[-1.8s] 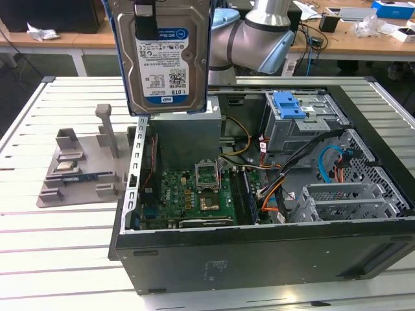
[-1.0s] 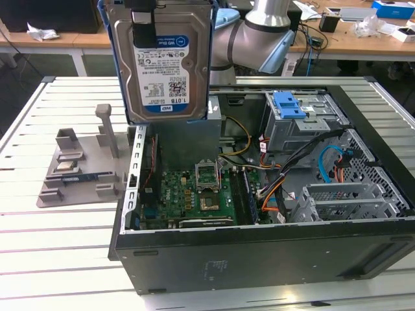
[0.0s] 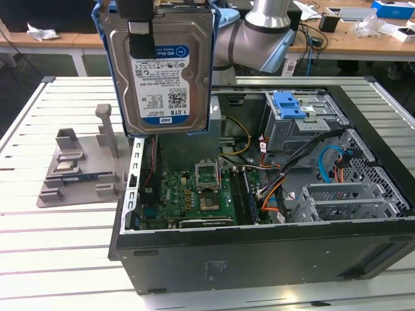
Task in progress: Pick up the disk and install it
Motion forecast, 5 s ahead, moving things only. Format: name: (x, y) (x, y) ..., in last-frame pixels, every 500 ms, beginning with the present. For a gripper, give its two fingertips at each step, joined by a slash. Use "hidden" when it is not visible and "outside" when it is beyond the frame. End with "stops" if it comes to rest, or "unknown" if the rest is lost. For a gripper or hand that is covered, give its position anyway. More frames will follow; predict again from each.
hard disk in blue caddy: (161, 76) (160, 82) (159, 89) (158, 96) (157, 103) (158, 109) (170, 109) (189, 109) (194, 105) (201, 102) (211, 102)
gripper: (152, 49)/(152, 62) (151, 56)/(151, 69) (150, 63)/(150, 78) (149, 68)/(149, 84) (148, 81)/(148, 98) (148, 85)/(148, 103) (160, 85)/(161, 103) (178, 86)/(181, 103) (187, 79)/(190, 97) stops

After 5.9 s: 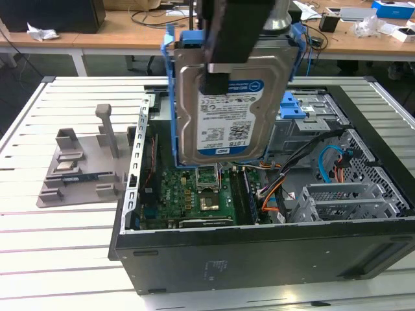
hard disk in blue caddy: (230, 102) (257, 102) (275, 103) (292, 103) (309, 103) (328, 104) (347, 105) (363, 107) (375, 109) (381, 113) (393, 116)
gripper: (220, 79)/(225, 97) (248, 80)/(255, 98) (268, 80)/(277, 98) (280, 81)/(289, 98) (296, 81)/(306, 98) (314, 82)/(325, 99) (336, 82)/(349, 99) (355, 84)/(368, 101) (361, 89)/(374, 106) (371, 91)/(383, 108) (386, 93)/(399, 110)

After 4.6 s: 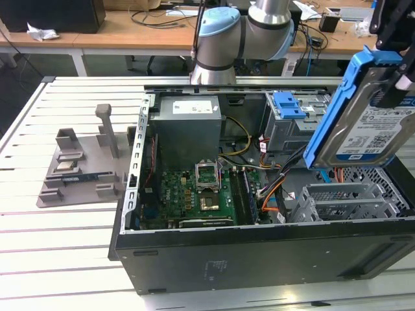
hard disk in blue caddy: (383, 113) (395, 116) (400, 121) (399, 128) (390, 137) (386, 142) (385, 144) (385, 144) (384, 145) (382, 146) (381, 149)
gripper: (374, 92)/(386, 109) (388, 94)/(401, 111) (392, 99)/(405, 116) (389, 106)/(401, 123) (381, 115)/(393, 131) (375, 122)/(386, 138) (375, 122)/(386, 139) (375, 122)/(386, 139) (375, 123)/(385, 140) (373, 125)/(384, 141) (371, 129)/(381, 145)

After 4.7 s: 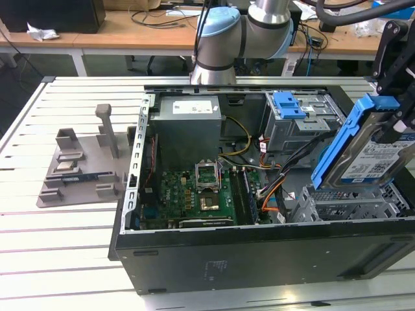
hard disk in blue caddy: (382, 147) (380, 150) (378, 152) (376, 155) (373, 159) (369, 165) (366, 170) (364, 173) (362, 175) (360, 178) (359, 180)
gripper: (373, 126)/(383, 142) (370, 131)/(380, 147) (370, 136)/(381, 152) (368, 134)/(379, 150) (366, 137)/(376, 153) (362, 144)/(371, 160) (358, 150)/(367, 166) (355, 155)/(364, 170) (352, 159)/(361, 175) stops

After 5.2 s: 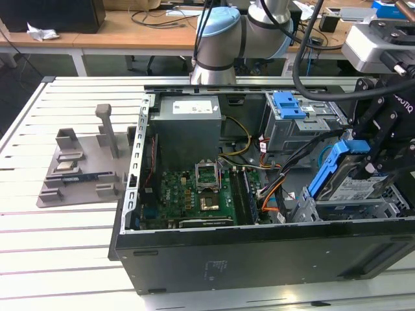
hard disk in blue caddy: (358, 181) (343, 199) (332, 212) stops
gripper: (351, 161)/(359, 177) (349, 155)/(363, 182) (348, 153)/(365, 183) (348, 152)/(365, 183) (350, 147)/(366, 176) (352, 149)/(362, 167) (354, 157)/(356, 161) (353, 162)/(353, 162) (356, 162)/(356, 163) stops

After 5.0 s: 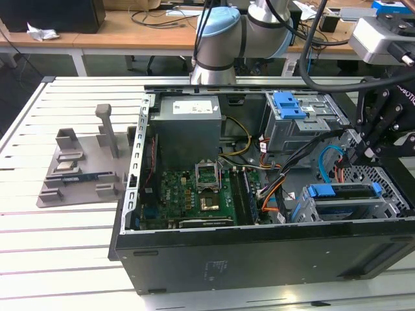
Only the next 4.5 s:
gripper: (358, 162)/(358, 163) (358, 162)/(358, 163) (356, 159)/(361, 167) (364, 153)/(370, 164) (369, 146)/(375, 157) (359, 140)/(365, 150) (355, 144)/(361, 153) (353, 148)/(358, 157) stops

